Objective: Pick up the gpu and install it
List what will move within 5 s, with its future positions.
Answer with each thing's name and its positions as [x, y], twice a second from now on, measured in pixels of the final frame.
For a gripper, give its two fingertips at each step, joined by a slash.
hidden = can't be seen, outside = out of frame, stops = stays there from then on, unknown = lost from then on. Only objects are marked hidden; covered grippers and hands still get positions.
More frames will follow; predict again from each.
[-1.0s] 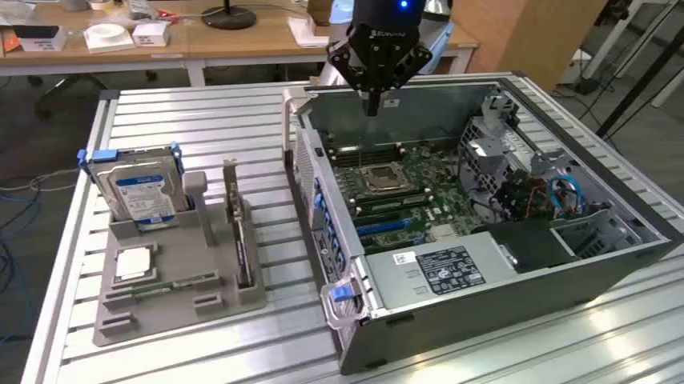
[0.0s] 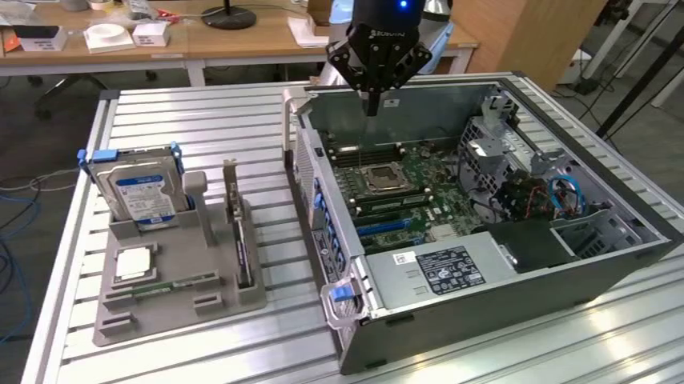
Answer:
black two-finger gripper: [370, 115]/[375, 115] [368, 116]/[373, 116] [366, 116]/[372, 116] [364, 117]/[370, 117] [363, 117]/[368, 117] [361, 117]/[366, 117] [358, 118]/[364, 118] [355, 119]/[360, 119] [352, 119]/[357, 119] [347, 120]/[352, 120] [342, 121]/[348, 121]

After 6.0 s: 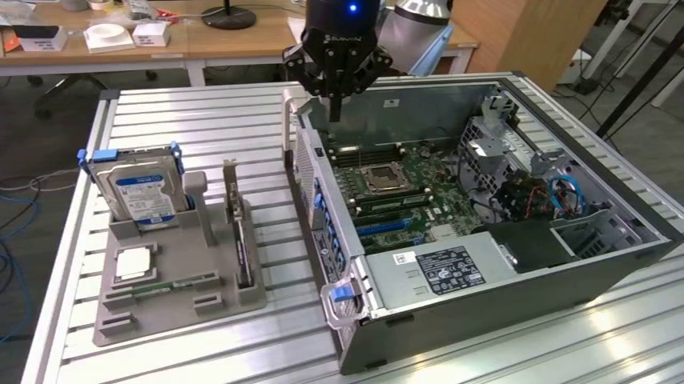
black two-finger gripper: [332, 122]/[338, 122] [328, 122]/[333, 122] [325, 123]/[330, 123] [323, 123]/[328, 123] [322, 123]/[327, 123] [319, 124]/[324, 124] stops

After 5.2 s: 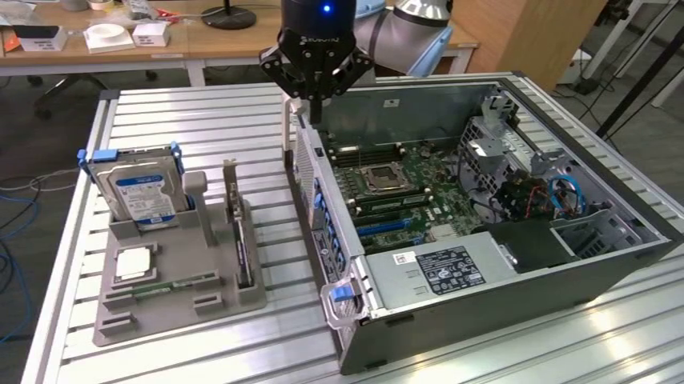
black two-finger gripper: [313, 124]/[318, 124] [307, 124]/[313, 124] [301, 125]/[307, 125] [295, 126]/[301, 126] [288, 127]/[294, 127] [281, 128]/[286, 128] [272, 128]/[278, 128] [264, 129]/[270, 129] [256, 130]/[263, 130] [249, 131]/[255, 130] [242, 132]/[248, 131]

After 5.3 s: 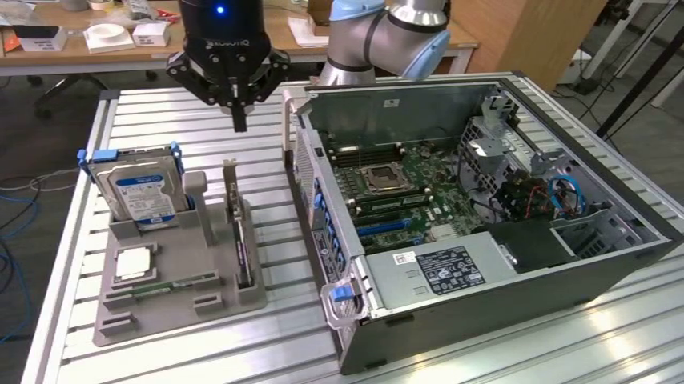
black two-finger gripper: [237, 132]/[244, 131] [234, 133]/[240, 132] [231, 133]/[237, 132] [227, 133]/[234, 133] [224, 133]/[230, 133] [220, 133]/[233, 133] [217, 133]/[236, 132] [213, 133]/[240, 132] [209, 133]/[243, 131] stops

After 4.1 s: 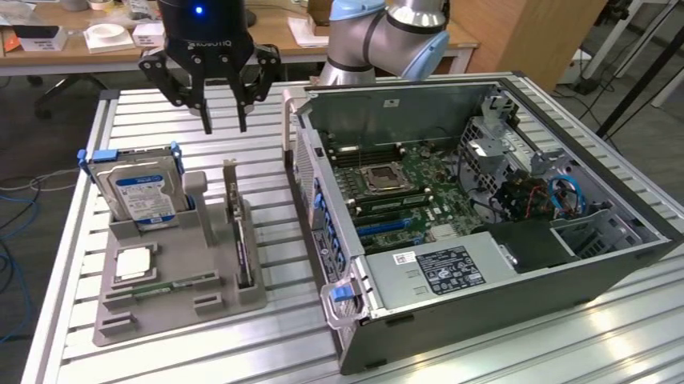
black two-finger gripper: [208, 133]/[244, 131] [208, 134]/[244, 131] [207, 134]/[245, 132] [206, 134]/[246, 132] [205, 134]/[247, 132] [205, 137]/[247, 134] [205, 139]/[247, 136] [205, 141]/[248, 138] [205, 144]/[248, 141] stops

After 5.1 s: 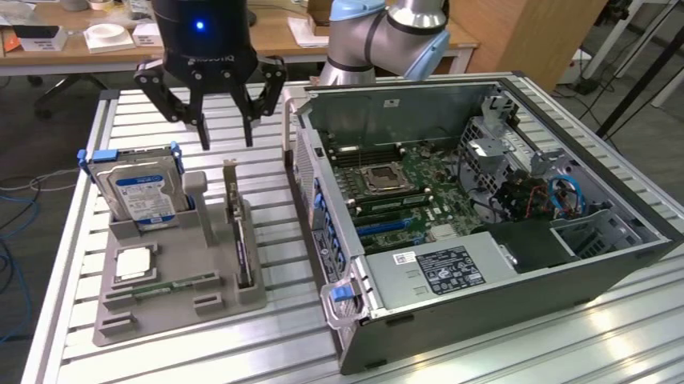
black two-finger gripper: [206, 149]/[249, 146] [206, 152]/[250, 149] [206, 155]/[250, 151] [206, 157]/[251, 154] [206, 160]/[251, 156] [206, 163]/[251, 158] [207, 165]/[252, 161] stops

